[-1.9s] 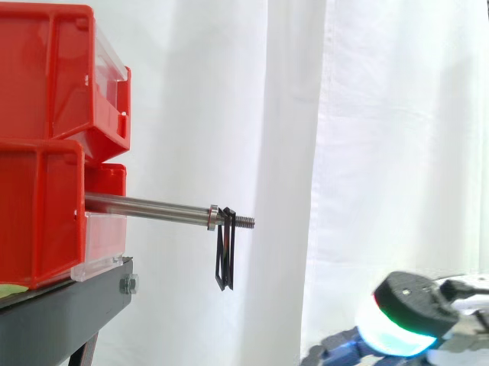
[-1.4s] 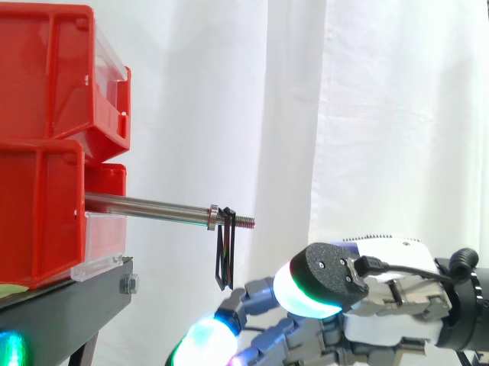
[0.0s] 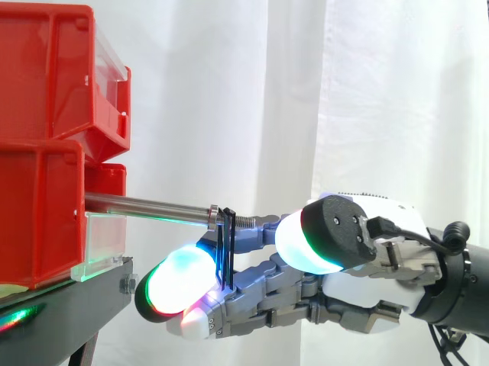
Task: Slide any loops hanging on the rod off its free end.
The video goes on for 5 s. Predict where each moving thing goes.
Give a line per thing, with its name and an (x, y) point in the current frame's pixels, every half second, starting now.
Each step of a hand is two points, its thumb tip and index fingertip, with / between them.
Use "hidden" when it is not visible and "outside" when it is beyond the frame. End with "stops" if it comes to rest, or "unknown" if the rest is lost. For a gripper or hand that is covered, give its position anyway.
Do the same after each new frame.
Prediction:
black rubber band: (225, 249) (225, 249) (225, 249) (230, 247) (240, 243) (270, 248) (321, 251) (335, 214) (344, 219) (352, 223) (352, 221)
black rubber band: (227, 248) (227, 248) (228, 248) (232, 246) (244, 242) (275, 246) (325, 249) (341, 210) (350, 213) stops
black rubber band: (229, 249) (229, 249) (229, 249) (234, 247) (246, 242) (277, 246) (328, 249) (346, 209) (355, 212) stops
five-fingered robot hand: (283, 247)/(176, 290) (273, 251)/(180, 289) (263, 255)/(183, 289) (260, 257)/(199, 288) (266, 253)/(233, 286) (294, 257)/(281, 292) (348, 257)/(340, 292) (364, 218)/(349, 240) (369, 220)/(352, 230) (369, 218)/(352, 228) (365, 214)/(350, 225)

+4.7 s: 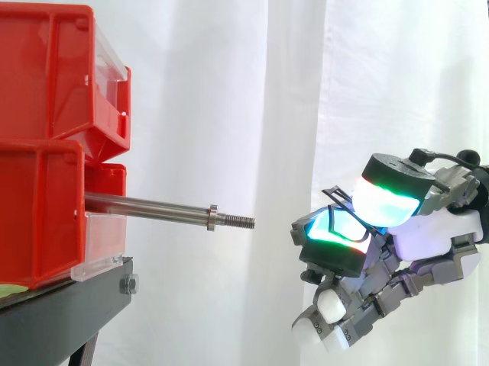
black rubber band: (355, 224) (351, 219) (348, 215) (348, 219) (349, 221) (351, 222) (351, 225) (352, 228) (354, 229) (356, 231) (362, 237)
black rubber band: (355, 212) (349, 210) (345, 209) (355, 216) (355, 218) (358, 220) (360, 225) (362, 226) (363, 226) (370, 235) (373, 243)
black rubber band: (359, 212) (352, 211) (348, 210) (359, 216) (360, 216) (363, 219) (367, 224) (368, 225) (369, 225) (380, 232) (380, 250)
five-fingered robot hand: (368, 217)/(351, 226) (363, 212)/(350, 224) (361, 209)/(349, 222) (376, 220)/(352, 224) (380, 213)/(353, 225) (360, 209)/(354, 226) (366, 215)/(354, 227) (367, 214)/(355, 228) (359, 209)/(355, 229) (358, 213)/(357, 230) (367, 218)/(359, 231)

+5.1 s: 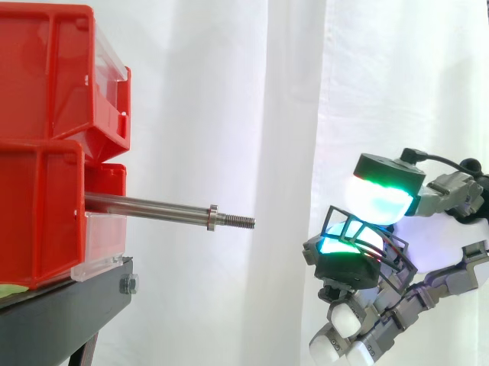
black rubber band: (363, 239) (364, 228) (365, 218) (366, 221) (365, 235) (365, 225) (365, 210) (364, 211) (364, 216) (365, 224) (366, 228)
black rubber band: (374, 244) (375, 231) (377, 217) (385, 230) (394, 261) hidden hidden hidden hidden hidden hidden
five-fingered robot hand: (370, 219)/(360, 231) (367, 219)/(359, 231) (364, 218)/(359, 230) (365, 219)/(359, 230) (370, 221)/(360, 230) (368, 219)/(361, 228) (362, 215)/(360, 226) (362, 215)/(359, 226) (364, 213)/(358, 223) (366, 211)/(358, 220) (367, 210)/(359, 219)

